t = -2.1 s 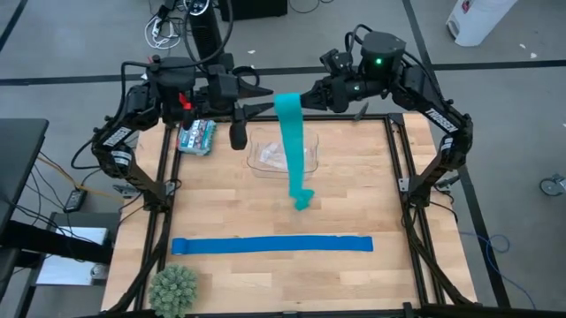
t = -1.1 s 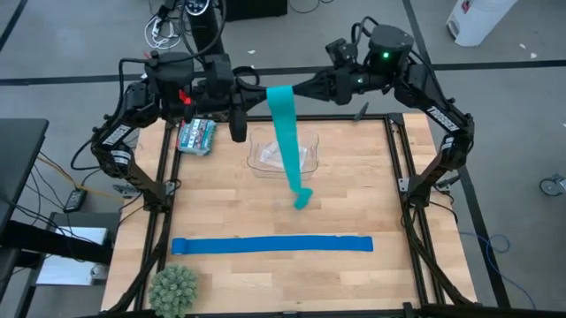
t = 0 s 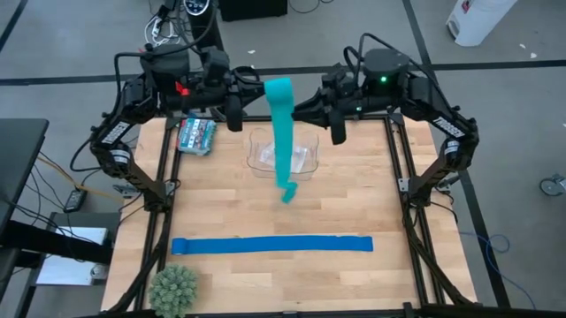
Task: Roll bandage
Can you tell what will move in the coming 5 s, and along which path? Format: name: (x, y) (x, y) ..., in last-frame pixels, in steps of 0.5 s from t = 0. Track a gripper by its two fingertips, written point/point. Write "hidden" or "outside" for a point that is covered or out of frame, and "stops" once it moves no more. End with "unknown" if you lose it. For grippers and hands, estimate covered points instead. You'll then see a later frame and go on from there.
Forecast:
teal bandage: (282, 134) (284, 134) (284, 136) (284, 139) (279, 137) (279, 137) (279, 139) (279, 142) (278, 146) (278, 149) (277, 153)
robot's left gripper: (270, 87)/(270, 87) (270, 87)/(270, 87) (270, 86)/(270, 86) (269, 80)/(269, 81) (271, 82)/(271, 82) (271, 87)/(271, 88) (271, 91)/(272, 92) (272, 96)/(272, 96) (269, 108)/(269, 108) (267, 119)/(267, 120) (273, 121)/(273, 121)
robot's right gripper: (293, 117)/(292, 113) (291, 118)/(292, 114) (284, 125)/(284, 125) (287, 157)/(287, 157) (279, 130)/(279, 129) (281, 137)/(281, 137) (283, 128)/(283, 128) (283, 121)/(283, 121) (289, 144)/(289, 136) (291, 120)/(293, 106) (290, 117)/(292, 103)

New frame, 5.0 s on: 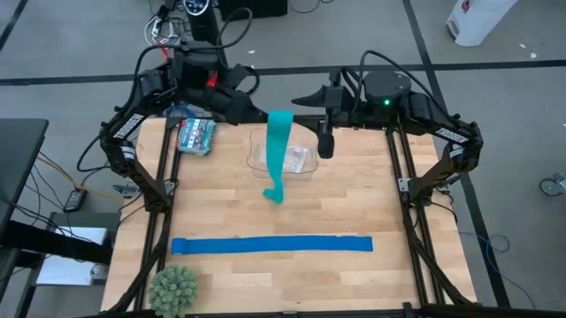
teal bandage: (277, 153) (281, 150) (287, 148) (293, 145) (295, 136) (294, 127) (294, 125) (290, 130) (290, 134) (294, 134) (295, 136)
robot's left gripper: (273, 121)/(273, 121) (279, 119)/(280, 119) (283, 110)/(284, 112) (280, 90)/(278, 97) (280, 106)/(278, 113) (284, 104)/(282, 111) (293, 111)/(293, 116) (286, 119)/(286, 120) (287, 115)/(287, 115) (292, 110)/(292, 110) (293, 107)/(293, 107)
robot's right gripper: (290, 118)/(292, 103) (290, 118)/(291, 106) (294, 116)/(294, 116) (308, 110)/(308, 110) (306, 88)/(306, 88) (308, 81)/(308, 81) (308, 76)/(308, 76) (306, 87)/(306, 87) (307, 88)/(307, 88) (311, 74)/(311, 74) (297, 110)/(297, 110)

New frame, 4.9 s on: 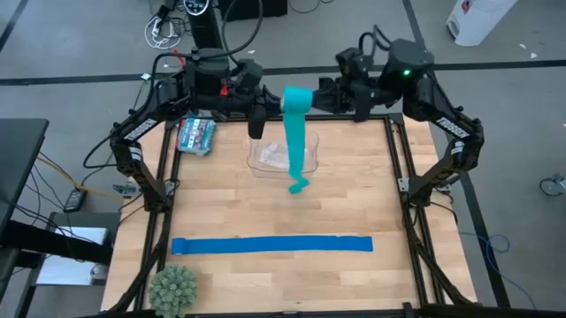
teal bandage: (296, 134) (290, 141) (287, 144) (287, 145) (287, 147) (287, 147) (287, 146) (287, 143) stops
robot's left gripper: (293, 107)/(293, 107) (290, 106)/(290, 107) (289, 112)/(289, 115) (288, 118)/(286, 126) (273, 100)/(273, 110) (276, 98)/(276, 108) (282, 96)/(283, 106) (285, 99)/(285, 100) stops
robot's right gripper: (299, 102)/(299, 102) (297, 123)/(297, 123) (297, 117)/(297, 117) (297, 111)/(297, 111) (298, 112)/(298, 112) (292, 109)/(292, 109) (292, 110)/(292, 110) (293, 108)/(293, 107) (310, 96)/(309, 93) (309, 125)/(309, 121) (296, 128)/(297, 124)

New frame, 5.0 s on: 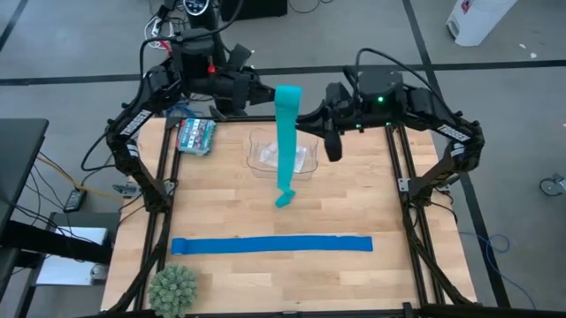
robot's left gripper: (284, 96)/(285, 97) (284, 97)/(285, 97) (284, 96)/(285, 97) (285, 95)/(285, 95) (285, 94)/(285, 94) (285, 94)/(285, 94) (285, 93)/(285, 93) (285, 104)/(285, 104) (284, 109)/(284, 109) stops
robot's right gripper: (296, 128)/(297, 124) (297, 135)/(298, 132) (296, 134)/(297, 131) (299, 139)/(299, 138) (300, 144)/(301, 137) (298, 137)/(300, 128) (291, 131)/(291, 130) (296, 104)/(296, 104) (315, 140)/(316, 135) (306, 115)/(308, 104) (299, 112)/(301, 100)

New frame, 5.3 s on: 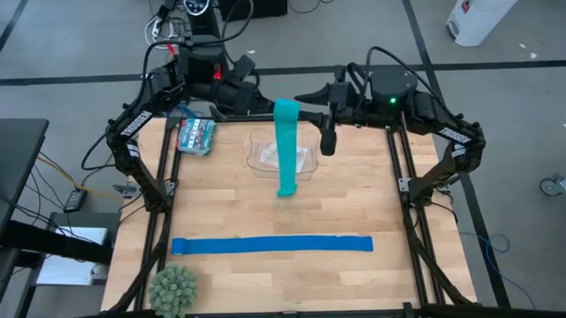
teal bandage: (287, 145) (294, 145) (302, 146) (307, 155) (295, 167) (286, 168) (286, 161) (285, 161) (285, 158) (289, 149) (300, 142)
robot's left gripper: (284, 111)/(284, 111) (285, 112)/(285, 113) (278, 77)/(275, 84) (279, 106)/(279, 117) (276, 106)/(277, 118) (261, 113)/(263, 125) (266, 117)/(268, 129) (274, 119)/(276, 130) (278, 127)/(278, 128) (281, 106)/(281, 107) (298, 105)/(298, 106)
robot's right gripper: (292, 112)/(295, 100) (290, 108)/(290, 108) (307, 104)/(307, 104) (304, 120)/(304, 120) (289, 141)/(289, 141) (281, 140)/(281, 140) (280, 131)/(280, 131) (280, 131)/(280, 131) (281, 132)/(280, 131) (310, 113)/(308, 110) (315, 126)/(315, 122)

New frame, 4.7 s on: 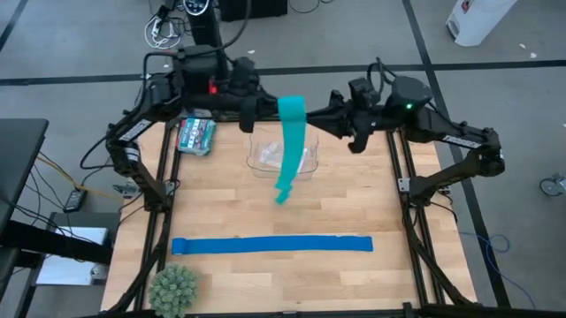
teal bandage: (292, 144) (305, 141) (302, 141) (298, 140) (296, 134) (295, 133) (296, 137) (298, 139) (300, 139) (302, 139) (306, 135)
robot's left gripper: (291, 106)/(291, 107) (299, 101)/(299, 101) (299, 101)/(299, 102) (299, 105)/(299, 105) (297, 116)/(297, 116) (296, 120)/(296, 120) (295, 121)/(295, 121) (297, 117)/(297, 117) (298, 117)/(299, 117) (300, 118)/(300, 119) (297, 103)/(296, 108)
robot's right gripper: (308, 120)/(306, 117) (324, 123)/(323, 118) (307, 134)/(307, 129) (299, 144)/(299, 144) (303, 114)/(303, 114) (301, 127)/(301, 125) (329, 142)/(331, 139) (316, 110)/(316, 106) (308, 111)/(308, 106) (304, 114)/(304, 114) (317, 113)/(317, 113)

